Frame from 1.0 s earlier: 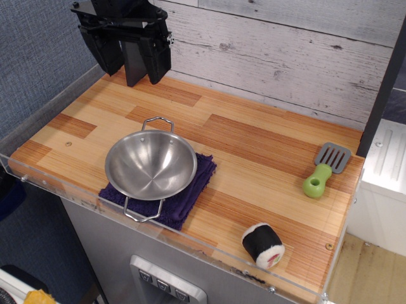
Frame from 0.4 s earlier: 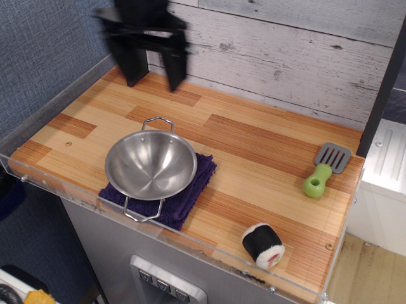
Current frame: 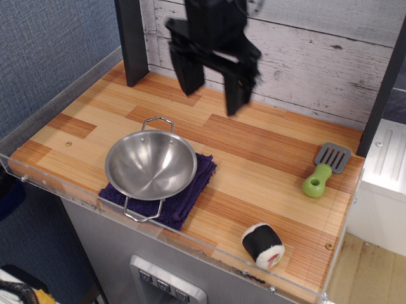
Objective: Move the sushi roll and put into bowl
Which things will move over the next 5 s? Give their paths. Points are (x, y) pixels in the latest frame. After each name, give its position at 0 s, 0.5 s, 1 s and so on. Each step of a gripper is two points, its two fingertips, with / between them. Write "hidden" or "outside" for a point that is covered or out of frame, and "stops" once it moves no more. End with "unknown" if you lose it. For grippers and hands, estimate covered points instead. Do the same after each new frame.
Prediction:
black and white sushi roll: (263, 246) (263, 246) (263, 246) (263, 246) (262, 246) (255, 245) (250, 219) (223, 179) (175, 145) (145, 140) (133, 143)
black robot gripper: (190, 94)/(232, 114) (211, 146)/(248, 180) (233, 193)/(268, 236) (240, 218)/(271, 260) (245, 232)/(271, 270) (241, 233)/(262, 266) (236, 206)/(258, 240) (208, 169)/(234, 199) (160, 134)/(187, 161) (129, 132)/(155, 156) (117, 136)/(143, 158)

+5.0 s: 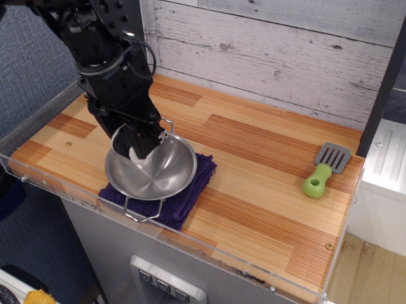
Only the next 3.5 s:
black and white sushi roll: (133, 143) (143, 155) (143, 167) (153, 177) stops
black robot gripper: (117, 136)/(143, 158) (129, 151)/(154, 170) (129, 163)/(156, 181) (135, 166)/(178, 187) (140, 166)/(183, 185) (144, 136)/(191, 155) (156, 104)/(206, 124) (159, 94)/(209, 122)

